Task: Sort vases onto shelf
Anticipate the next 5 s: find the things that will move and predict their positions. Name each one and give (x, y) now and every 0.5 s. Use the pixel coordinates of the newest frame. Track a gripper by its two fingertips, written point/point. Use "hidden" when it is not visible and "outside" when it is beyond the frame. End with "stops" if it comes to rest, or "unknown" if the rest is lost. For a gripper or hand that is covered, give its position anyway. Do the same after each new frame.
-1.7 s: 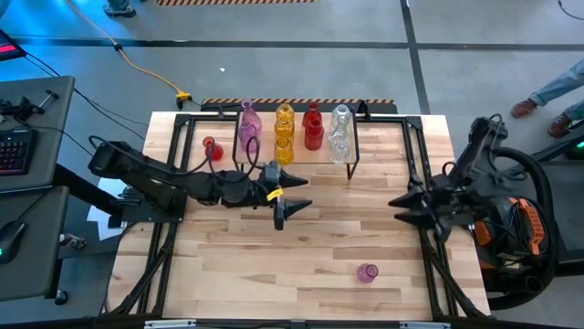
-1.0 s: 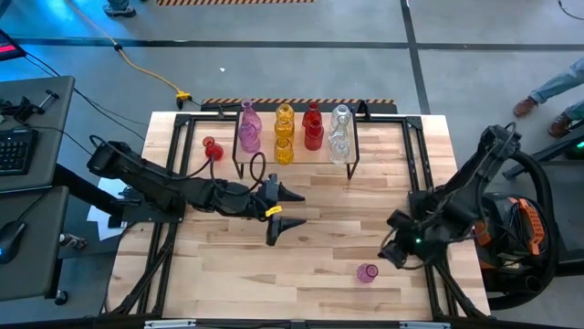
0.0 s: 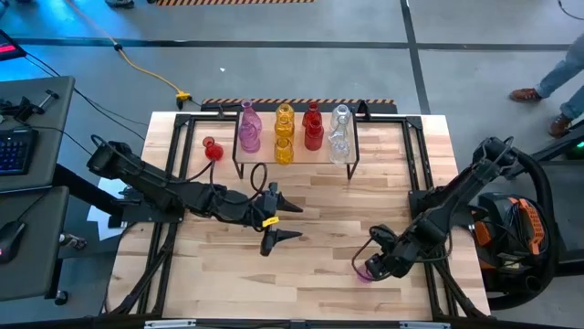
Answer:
purple glass vase: (367, 273) (365, 270) (357, 260) (335, 237) (318, 237) (312, 236) (306, 235) (301, 235) (299, 238) (288, 218) (258, 190)
robot's left gripper: (303, 213)/(302, 234) (303, 213)/(302, 234) (302, 211)/(302, 232) (306, 211)/(307, 232) (311, 225)/(310, 244) (310, 228)/(308, 247) (310, 228)/(308, 245) (309, 229)/(307, 246) (306, 231)/(304, 248) (296, 211)/(299, 228) (250, 172)/(262, 184)
robot's right gripper: (373, 269)/(378, 265) (370, 266)/(373, 264) (365, 264)/(365, 263) (344, 227)/(344, 227) (324, 231)/(324, 230) (308, 229)/(308, 229) (310, 228)/(310, 228) (308, 230)/(309, 227) (307, 227)/(309, 220) (316, 212)/(316, 204) (338, 179)/(336, 171)

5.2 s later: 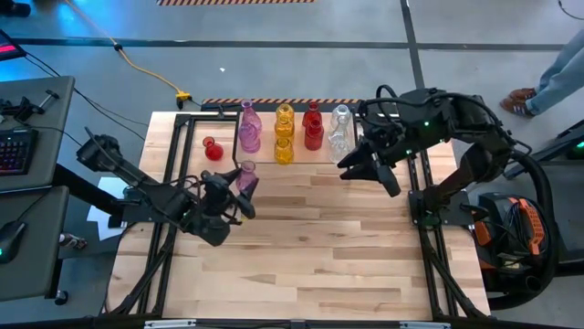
purple glass vase: (245, 178) (245, 173) (245, 168) (245, 163) (246, 158) (247, 153) stops
robot's left gripper: (245, 168)/(258, 178) (239, 163)/(253, 169) (244, 162)/(259, 167) (243, 155)/(257, 158) (241, 150)/(256, 152) (242, 148)/(256, 149) (241, 146)/(256, 146) (241, 145)/(256, 146) (243, 146)/(260, 148) stops

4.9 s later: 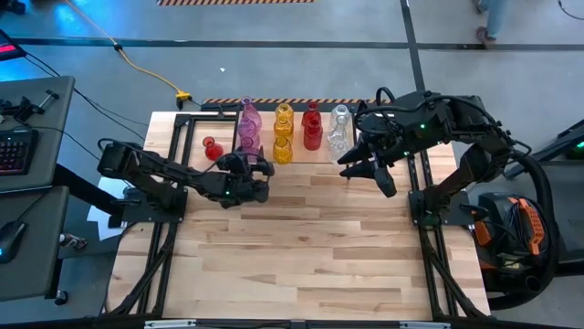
robot's left gripper: (244, 144)/(262, 146) (243, 142)/(261, 144) (241, 139)/(259, 141) (236, 134)/(254, 135) (234, 131)/(252, 132) (236, 129)/(254, 130) (238, 124)/(257, 126) (228, 112)/(248, 115) (197, 106)/(217, 112) (175, 105)/(194, 115) (166, 102)/(184, 114)
robot's right gripper: (340, 173)/(339, 164) (341, 174)/(339, 164) (341, 174)/(339, 164) (341, 174)/(340, 164) (341, 174)/(339, 164) (340, 174)/(339, 164) (340, 174)/(339, 164) (343, 175)/(341, 166) (346, 168)/(346, 159) (359, 153)/(361, 144) (360, 159)/(361, 151)

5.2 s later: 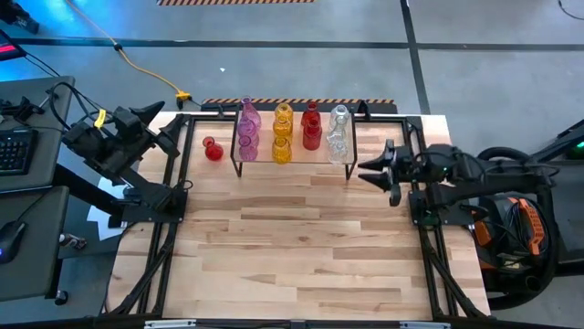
robot's left gripper: (166, 102)/(184, 114) (166, 102)/(183, 114) (166, 103)/(183, 113) (166, 103)/(183, 113) (167, 103)/(185, 115) (167, 103)/(185, 115) (167, 103)/(185, 115) (155, 92)/(175, 103) (144, 82)/(166, 92) (183, 96)/(202, 112) (210, 134)/(215, 154)
robot's right gripper: (358, 173)/(358, 165) (366, 188)/(364, 181) (372, 197)/(369, 189) (369, 202)/(367, 195) stops

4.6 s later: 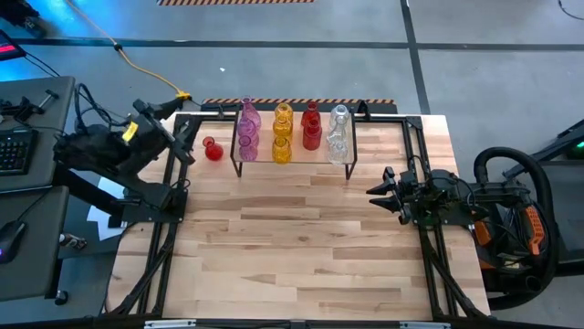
robot's left gripper: (187, 98)/(204, 116) (213, 139)/(217, 157) (207, 135)/(218, 149) (197, 131)/(211, 143) (201, 134)/(213, 146) (204, 139)/(216, 149) (209, 143)/(221, 152) (211, 146)/(221, 155) (208, 144)/(215, 150) (209, 147)/(211, 148) (205, 148)/(206, 149)

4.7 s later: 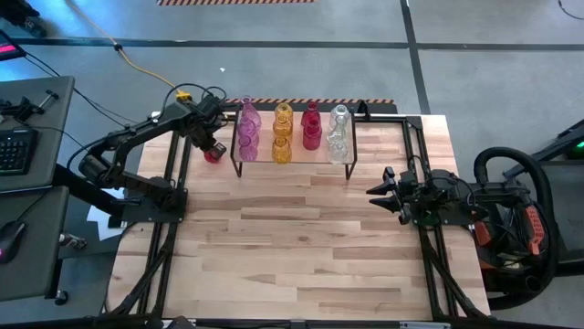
red glass vase: (212, 152) (208, 154) (204, 156) (202, 159) (209, 158) (230, 148) (260, 146) (286, 148) (306, 166) (317, 189) (319, 198)
robot's left gripper: (209, 147)/(209, 148) (202, 150)/(202, 150) (192, 154)/(193, 155) (194, 154)/(194, 154) (198, 156)/(199, 157) (220, 141)/(221, 142) (251, 138)/(251, 139) (275, 140)/(275, 141) (298, 158)/(298, 159) (310, 183)/(310, 184) (312, 192)/(313, 193)
robot's right gripper: (369, 201)/(366, 194) (369, 201)/(366, 194) (369, 201)/(366, 194) (369, 201)/(366, 194) (369, 201)/(366, 194) (369, 201)/(366, 194) (369, 201)/(366, 194) (369, 200)/(366, 193) (368, 199)/(366, 191) (372, 210)/(364, 193) (369, 196)/(365, 181)

